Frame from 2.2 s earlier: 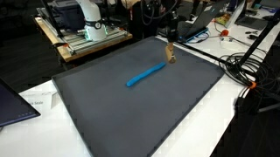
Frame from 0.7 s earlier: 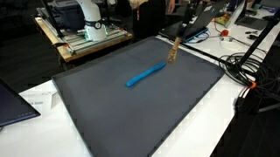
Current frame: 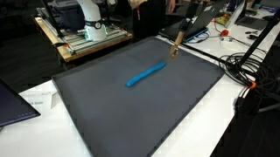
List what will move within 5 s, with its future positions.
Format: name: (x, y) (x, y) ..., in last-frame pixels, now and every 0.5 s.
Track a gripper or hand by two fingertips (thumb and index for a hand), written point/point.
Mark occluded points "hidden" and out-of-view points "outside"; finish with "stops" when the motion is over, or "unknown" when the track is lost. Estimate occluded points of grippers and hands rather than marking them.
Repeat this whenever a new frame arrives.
wooden hand roller: (177, 44) (175, 42) (173, 38) (172, 37) (172, 39) (175, 41) (177, 45) (178, 49) (174, 52) (171, 55) (170, 60)
bystander's hand: (168, 10)/(170, 13) (167, 10)/(168, 13) (165, 11)/(166, 14) (164, 11)/(165, 14) (164, 11)/(166, 14) (166, 10)/(167, 12) (167, 9)/(168, 12) (167, 9)/(168, 12) (165, 9)/(167, 12) (163, 9)/(165, 12) (162, 9)/(163, 12)
gripper: (185, 26)/(185, 25) (182, 25)/(182, 24) (182, 20)/(182, 21) (181, 18)/(182, 21) (181, 20)/(182, 23) (183, 22)/(185, 26) (185, 27)/(187, 30) (186, 31)/(188, 34) (184, 34)/(186, 37) (180, 37)/(183, 39) (180, 41)/(183, 41)

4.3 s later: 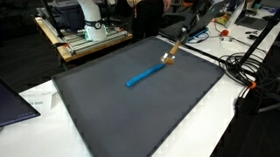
wooden hand roller: (171, 54) (170, 58) (168, 62) (165, 64) (164, 63) (164, 63) (160, 65) (154, 70) (147, 75) (138, 78) (134, 80)
bystander's hand: (164, 8)/(165, 11) (162, 9)/(163, 12) (161, 10)/(162, 13) outside outside outside outside outside (161, 9)/(161, 12) stops
gripper: (181, 36)/(183, 39) (181, 39)/(184, 40) (175, 44)/(179, 43) (167, 47)/(172, 45) (164, 47)/(170, 43) (162, 48)/(169, 44) (156, 50)/(164, 46) (146, 55)/(156, 52) (138, 61)/(148, 57) (127, 63)/(138, 61) (122, 63)/(134, 62)

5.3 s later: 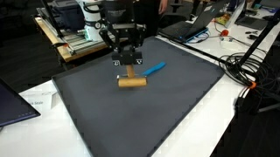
wooden hand roller: (131, 77) (131, 65) (138, 57) (146, 51) (155, 46) (162, 41) (166, 39) (171, 39) (174, 42) (175, 45) (163, 46)
gripper: (121, 58)/(133, 57) (124, 44)/(136, 45) (134, 34)/(145, 36) (146, 28)/(156, 30) (155, 24)/(164, 25) (163, 20)/(171, 21) (167, 19)/(175, 20) (172, 19)/(178, 19) (173, 25)/(178, 23) (174, 29)/(177, 25) (167, 28)/(167, 23)

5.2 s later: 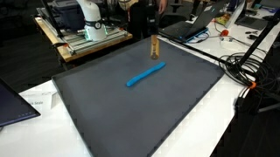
wooden hand roller: (155, 46) (142, 47) (143, 48) (149, 41) (150, 37) (150, 39) (150, 43) (151, 49) (153, 54) (154, 56) (152, 59)
gripper: (152, 27)/(153, 22) (137, 25)/(136, 20) (139, 26)/(138, 21) (151, 18)/(147, 15) (152, 11)/(146, 10) (154, 15)/(148, 14) (155, 23)/(149, 21) (157, 32)/(151, 29) (160, 37)/(153, 34) (161, 39)/(155, 36) (159, 42)/(154, 39)

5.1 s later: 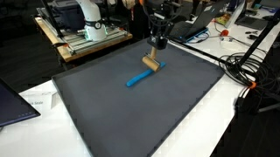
gripper: (159, 43)/(153, 40) (159, 49)/(153, 46) (159, 50)/(153, 46) (159, 50)/(154, 46) (160, 49)/(154, 46) (161, 49)/(155, 45) (162, 48)/(156, 45) stops

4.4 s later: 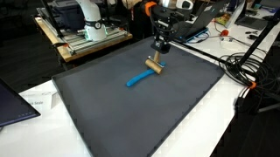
wooden hand roller: (155, 62) (156, 62) (156, 61) (157, 60) (158, 60) (159, 59) (160, 59) (161, 59) (161, 58) (162, 58) (163, 57)
gripper: (163, 48)/(157, 44) (163, 48)/(157, 44) (163, 47)/(157, 44) (165, 46)/(159, 43) (166, 46)/(160, 43) (167, 46)/(160, 43) (167, 46)/(161, 43) (168, 46)/(161, 43) (168, 45)/(162, 42) (169, 44)/(162, 42) (170, 43)/(163, 41)

